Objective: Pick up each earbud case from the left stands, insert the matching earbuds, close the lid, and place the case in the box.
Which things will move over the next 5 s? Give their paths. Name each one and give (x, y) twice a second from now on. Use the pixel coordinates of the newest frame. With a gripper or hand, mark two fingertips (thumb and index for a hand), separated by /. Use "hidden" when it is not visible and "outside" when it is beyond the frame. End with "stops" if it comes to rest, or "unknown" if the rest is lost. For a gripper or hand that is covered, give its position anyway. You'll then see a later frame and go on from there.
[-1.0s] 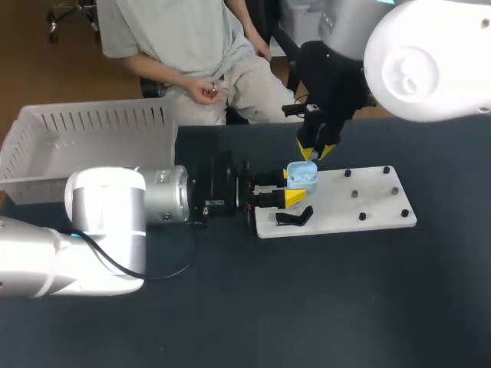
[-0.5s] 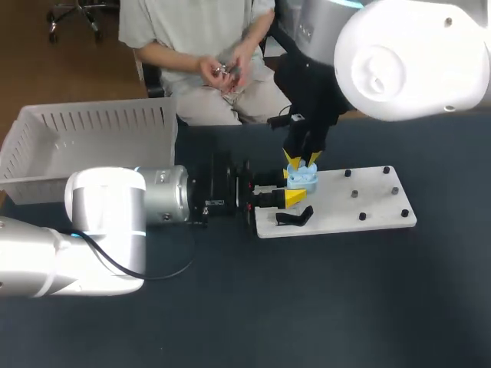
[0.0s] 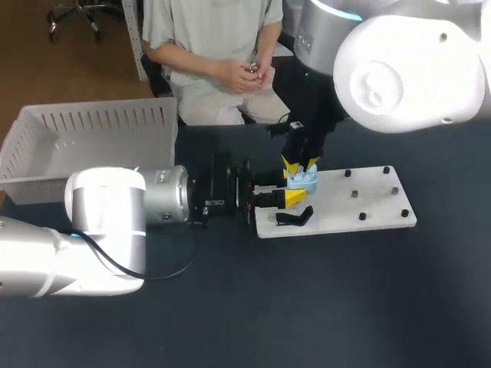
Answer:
hand on the left: (251, 66)/(259, 77) (236, 74)/(244, 85) (218, 80)/(226, 91) (202, 88)/(209, 100) (195, 97)/(199, 108) (168, 91)/(171, 100) (136, 91)/(141, 99) (128, 95)/(134, 103) (152, 91)/(159, 100) (172, 85)/(182, 95) (188, 77)/(204, 88)
hand on the right: (259, 74)/(259, 85) (239, 77)/(243, 87) (217, 82)/(224, 91) (202, 92)/(209, 100) (195, 96)/(199, 106) (170, 91)/(173, 100) (143, 92)/(149, 100) (139, 96)/(146, 103) (157, 93)/(166, 103) (175, 88)/(186, 100) (191, 78)/(203, 92)

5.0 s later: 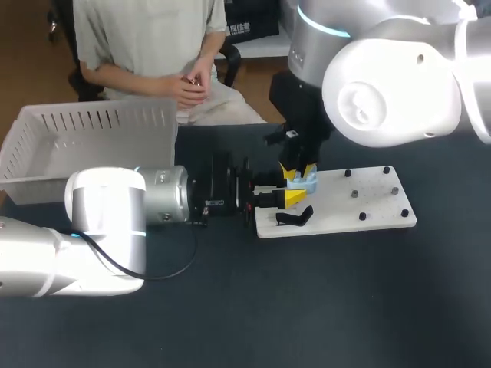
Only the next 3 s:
light blue earbud case: (302, 178) (302, 178) (302, 178) (296, 176) (286, 172) (218, 138) (135, 112)
hand on the left: (188, 77)/(204, 88) (180, 82)/(193, 91) (180, 84)/(190, 93) (179, 88)/(189, 97) (175, 94)/(184, 103) (178, 96)/(184, 104) (180, 90)/(188, 101)
hand on the right: (191, 78)/(203, 92) (183, 86)/(194, 100) (190, 90)/(194, 101) (194, 93)/(197, 102) (193, 94)/(197, 104) (189, 96)/(194, 105) (188, 94)/(192, 104)
robot's left gripper: (304, 180)/(305, 191) (304, 180)/(305, 190) (304, 180)/(305, 190) (304, 180)/(305, 190) (304, 180)/(305, 190) (222, 136)/(225, 145) (120, 107)/(126, 113)
robot's right gripper: (293, 178)/(301, 175) (285, 175)/(302, 169) (292, 147)/(333, 144) (307, 164)/(355, 162) (313, 146)/(363, 145) (343, 137)/(395, 142) (343, 138)/(395, 142)

